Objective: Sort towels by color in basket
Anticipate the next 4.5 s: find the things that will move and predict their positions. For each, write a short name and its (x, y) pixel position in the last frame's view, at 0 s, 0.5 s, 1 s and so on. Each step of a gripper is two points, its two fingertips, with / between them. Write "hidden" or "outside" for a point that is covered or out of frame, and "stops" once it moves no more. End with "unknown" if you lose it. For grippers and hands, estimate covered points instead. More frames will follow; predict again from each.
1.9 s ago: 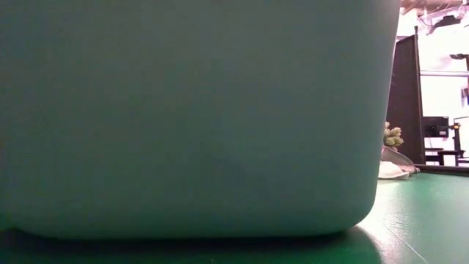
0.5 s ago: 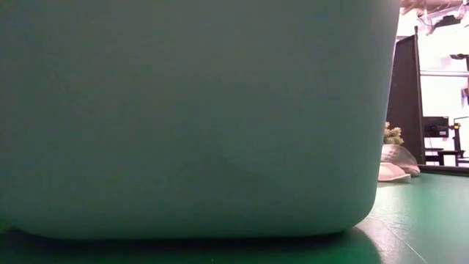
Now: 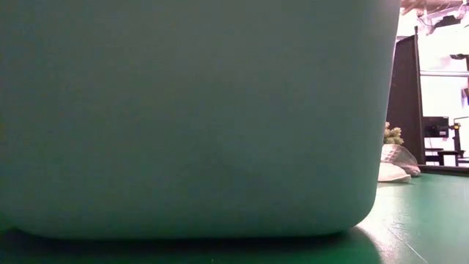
black robot gripper: outside outside outside outside outside outside outside outside (374, 136)/(359, 131) (374, 154)/(362, 149)

